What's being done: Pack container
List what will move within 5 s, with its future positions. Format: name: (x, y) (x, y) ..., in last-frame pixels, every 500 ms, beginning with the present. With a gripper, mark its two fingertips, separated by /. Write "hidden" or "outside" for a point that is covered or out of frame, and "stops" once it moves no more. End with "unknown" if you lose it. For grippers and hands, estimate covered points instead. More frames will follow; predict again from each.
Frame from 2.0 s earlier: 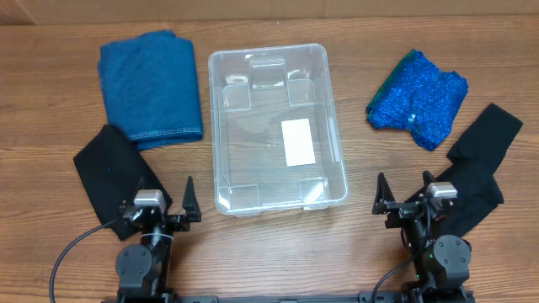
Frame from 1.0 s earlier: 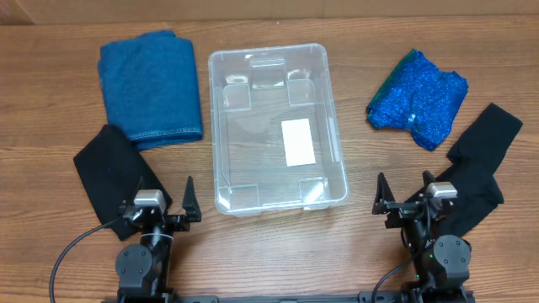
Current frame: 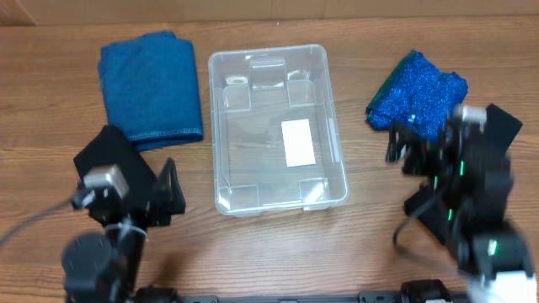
blue sequined cloth: (419, 99) (419, 99) (419, 99) (403, 97) (391, 39) (269, 118) (278, 123) stops
folded black cloth: (455, 201) (455, 201) (455, 201) (455, 201) (455, 201) (455, 201) (455, 201) (455, 201) (455, 201) (426, 193) (301, 158)
robot's left gripper: (121, 168)/(169, 162) (119, 150)/(172, 141) (126, 151)/(177, 142) (128, 151)/(178, 142) (128, 153)/(178, 144) (128, 153)/(178, 144) (128, 156)/(178, 147) (128, 152)/(178, 142) stops
robot's right gripper: (394, 123)/(442, 127) (432, 69)/(480, 82) (446, 92)/(475, 112) (425, 105)/(428, 107) (409, 25)/(410, 24) (272, 104)/(273, 103) (280, 88)/(319, 75) (505, 124)/outside (463, 202)/(476, 240) (455, 199)/(456, 200) (299, 133)/(300, 132)

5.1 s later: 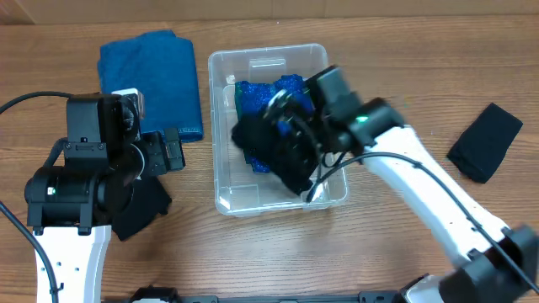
folded black cloth: (276, 151) (280, 163) (284, 173) stops
small folded black cloth: (485, 142) (485, 142) (485, 142) (480, 123) (389, 126) (270, 176) (279, 177) stops
large folded black cloth: (121, 182) (121, 182) (121, 182) (121, 182) (121, 182) (121, 182) (121, 182) (121, 182) (125, 181) (138, 159) (229, 98)
robot's left gripper: (127, 151)/(178, 141) (128, 152)/(178, 143) (128, 152)/(178, 143) (128, 152)/(178, 143) (128, 152)/(178, 143) (128, 152)/(178, 143) (128, 153)/(178, 144) (36, 201)/(68, 159) (96, 208)/(117, 177) (126, 192)/(126, 191) (226, 77)/(228, 77)
robot's right gripper: (281, 152)/(282, 151) (287, 139)/(309, 104) (502, 99)/outside (480, 156)/(482, 159) (355, 92)/(357, 91) (288, 186)/(288, 183) (345, 95)/(395, 73) (433, 103)/(474, 120) stops

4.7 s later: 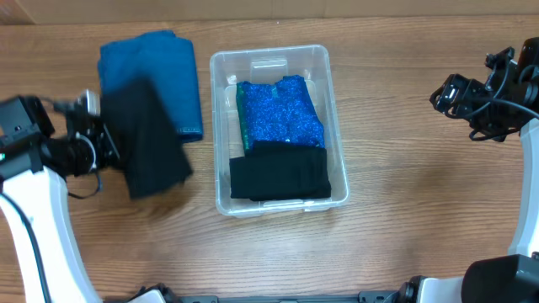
large folded black cloth: (145, 138) (286, 72) (288, 98) (284, 102) (282, 104) (282, 104) (282, 104) (282, 104) (282, 104) hidden hidden
folded blue jeans: (151, 90) (151, 90) (151, 90) (151, 90) (151, 90) (151, 90) (154, 93) (178, 98) (268, 106) (295, 101) (279, 121)
robot's left gripper: (134, 141)/(135, 140) (281, 77)/(283, 77) (260, 103)/(281, 96) (289, 81)/(289, 81) (204, 50)/(254, 54) (62, 114)/(91, 88) (122, 100)/(135, 84) (116, 53)/(118, 52) (280, 86)/(283, 85) (314, 78)/(316, 78) (220, 94)/(249, 95)

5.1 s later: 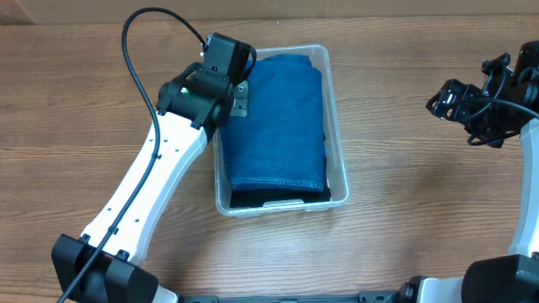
robot's left gripper: (210, 92)/(235, 93) (271, 77)/(274, 78) (235, 82)/(270, 88) (104, 88)/(155, 73) (96, 245)/(152, 232) (96, 249)/(152, 236) (96, 249)/(152, 236) (96, 249)/(152, 235) (128, 187)/(175, 182) (138, 181)/(182, 178) (138, 181)/(182, 178)
robot's right gripper: (429, 108)/(469, 126) (429, 108)/(469, 126) (423, 106)/(464, 121) (369, 78)/(415, 75) (397, 194)/(447, 190) (401, 210)/(453, 206) (379, 173)/(423, 168) stops

